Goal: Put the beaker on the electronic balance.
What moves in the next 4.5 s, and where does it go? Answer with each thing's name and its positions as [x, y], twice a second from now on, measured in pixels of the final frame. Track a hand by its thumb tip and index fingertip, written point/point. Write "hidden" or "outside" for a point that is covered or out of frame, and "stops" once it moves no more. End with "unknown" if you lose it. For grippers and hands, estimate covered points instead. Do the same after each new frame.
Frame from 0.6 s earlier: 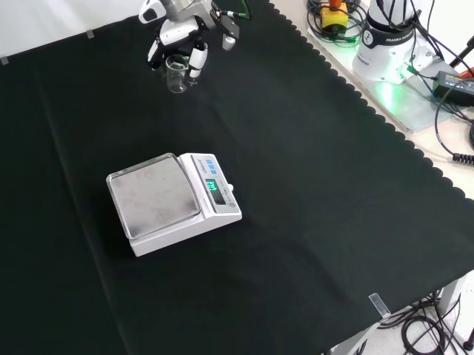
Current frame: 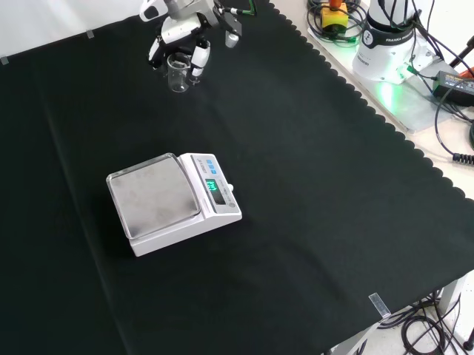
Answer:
clear glass beaker: [179, 72] [169, 84] [160, 95] [154, 115] [148, 134] [150, 152] [154, 169] [154, 182] [150, 185] [149, 184]
five-fingered robot hand: [193, 80]/[163, 72] [185, 92]/[153, 84] [176, 104]/[143, 96] [172, 122]/[136, 116] [167, 141]/[128, 136] [168, 158]/[130, 156] [171, 176]/[135, 175] [171, 188]/[135, 191] [168, 183]/[126, 189] [169, 175]/[119, 180]

